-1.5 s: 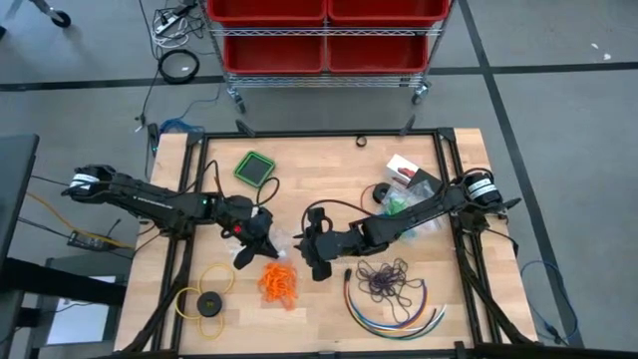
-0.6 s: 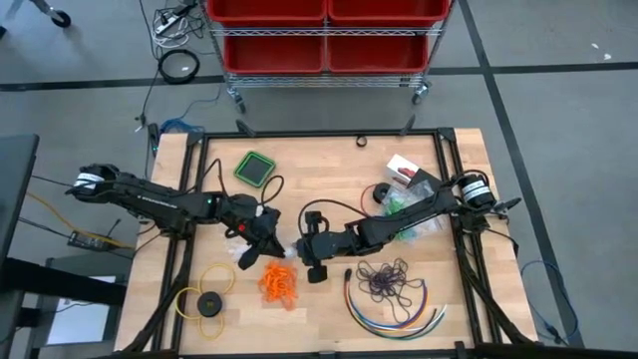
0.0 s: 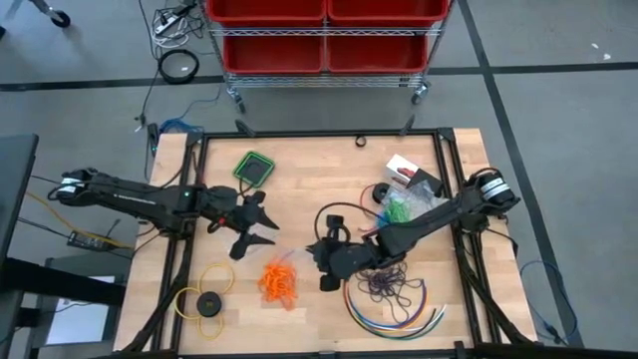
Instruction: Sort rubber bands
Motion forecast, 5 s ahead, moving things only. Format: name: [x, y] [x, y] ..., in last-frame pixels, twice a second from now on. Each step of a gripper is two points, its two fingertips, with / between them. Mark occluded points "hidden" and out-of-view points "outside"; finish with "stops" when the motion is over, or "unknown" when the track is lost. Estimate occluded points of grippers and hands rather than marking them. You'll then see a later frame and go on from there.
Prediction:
clear plastic zip bag: [278, 250] [282, 246] [285, 242] [289, 227] [290, 225] [292, 228] [298, 235] [302, 246] stops
robot's left gripper: [280, 230]/[275, 244] [279, 224]/[275, 238] [269, 225]/[264, 239] [270, 220]/[267, 235] [278, 220]/[276, 235] [281, 237]/[280, 240] [285, 243]/[285, 243] [290, 250]/[290, 250] stops
robot's right gripper: [308, 249]/[308, 249] [316, 244]/[316, 244] [319, 233]/[319, 233] [315, 218]/[315, 218] [313, 217]/[313, 217] [316, 215]/[316, 215] [333, 226]/[336, 219] [344, 236]/[348, 226] [328, 244]/[330, 235] [314, 254]/[316, 246] [307, 251]/[309, 244]

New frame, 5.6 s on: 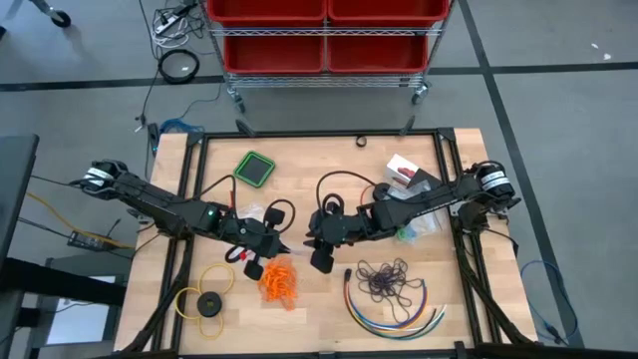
robot's left gripper: [290, 251]/[290, 252] [291, 249]/[291, 249] [291, 250]/[291, 250] [293, 250]/[293, 250] [296, 246]/[296, 247] [296, 240]/[296, 241] [292, 238]/[292, 238] [293, 246]/[293, 247] [296, 248]/[296, 248] stops
robot's right gripper: [305, 243]/[307, 237] [304, 247]/[306, 240] [302, 247]/[304, 241] [305, 247]/[306, 241] [307, 249]/[308, 244] [312, 258]/[313, 252] stops

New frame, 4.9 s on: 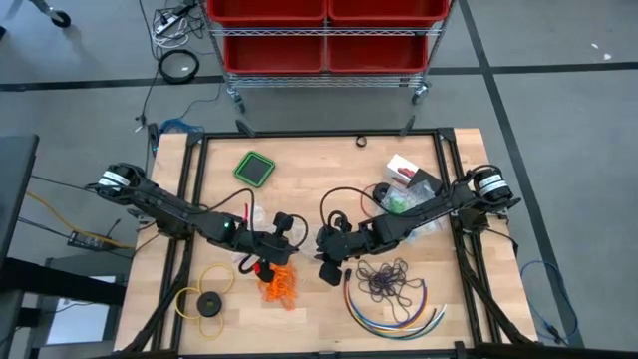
robot's right gripper: [316, 257]/[318, 252] [315, 259]/[316, 255] [313, 258]/[314, 258] [315, 263]/[315, 262] [311, 266]/[311, 265] [305, 266]/[306, 266] [305, 266]/[305, 266] [303, 267]/[303, 266] [302, 267]/[302, 266] [295, 267]/[295, 266] [309, 274]/[309, 274]

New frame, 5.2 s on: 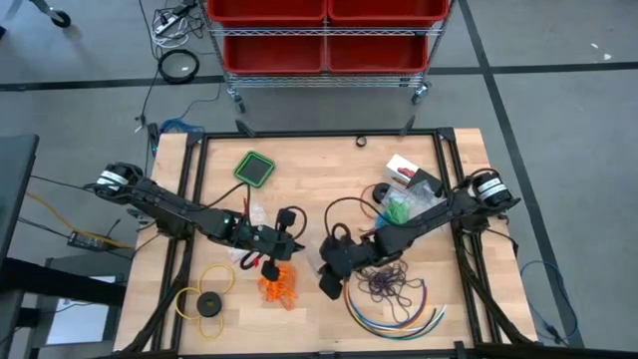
clear plastic zip bag: [315, 248] [312, 246] [312, 246] [313, 246] [315, 248] [317, 248] [318, 248] [320, 247] [320, 244] [319, 238] [319, 236]
robot's left gripper: [304, 247]/[304, 248] [302, 246]/[301, 247] [302, 247]/[301, 248] [303, 249]/[303, 250] [306, 255]/[306, 256] [306, 252]/[306, 253] [307, 249]/[307, 250] [309, 252]/[309, 253] [308, 256]/[307, 257] [307, 232]/[304, 248] [314, 244]/[308, 261]
robot's right gripper: [320, 272]/[320, 271] [317, 272]/[321, 264] [320, 266]/[324, 258] [322, 263]/[326, 255] [324, 261]/[328, 254] [324, 265]/[326, 261] [323, 268]/[326, 260] [328, 264]/[329, 261] [327, 251]/[327, 251] [331, 241]/[331, 241] [330, 242]/[330, 242]

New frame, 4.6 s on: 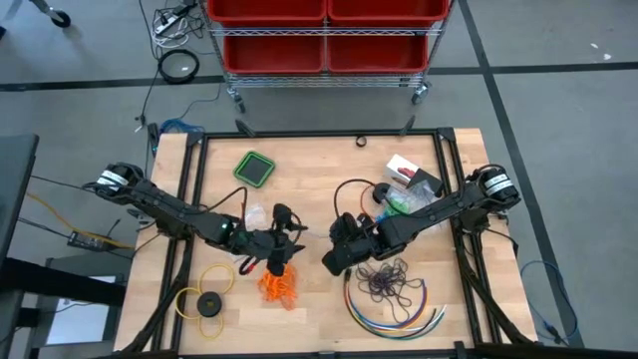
robot's left gripper: [308, 228]/[305, 246] [315, 240]/[310, 256] [318, 239]/[312, 254] [316, 240]/[312, 246] [310, 246]/[309, 246] [309, 251]/[308, 251] [312, 245]/[310, 255] [296, 245]/[292, 259] [274, 255]/[271, 267] [278, 252]/[276, 263] [286, 256]/[285, 261]
robot's right gripper: [333, 241]/[333, 241] [328, 242]/[328, 242] [322, 243]/[322, 243] [322, 242]/[322, 242] [328, 228]/[328, 228] [330, 212]/[330, 212] stops

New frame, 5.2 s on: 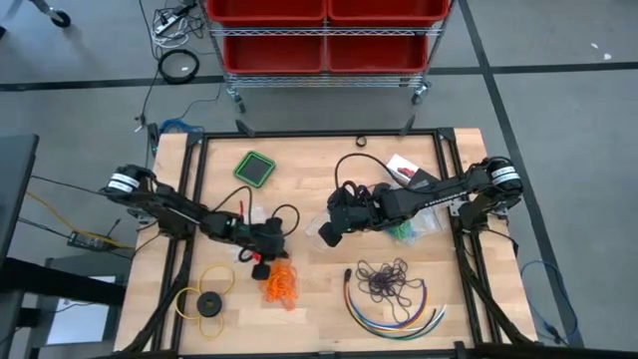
orange rubber band: [282, 269] [285, 261] [287, 252] [287, 252] [308, 263] [312, 264] [312, 264] [310, 265] [307, 269] [307, 263] [317, 240]
robot's left gripper: [287, 257]/[287, 258] [288, 248]/[288, 248] [285, 252]/[285, 253] [285, 249]/[284, 251] [285, 247]/[285, 248] [297, 254]/[295, 261] [309, 252]/[305, 262] [303, 257]/[303, 257] [300, 259]/[300, 259] [304, 255]/[304, 255] [311, 228]/[311, 228]

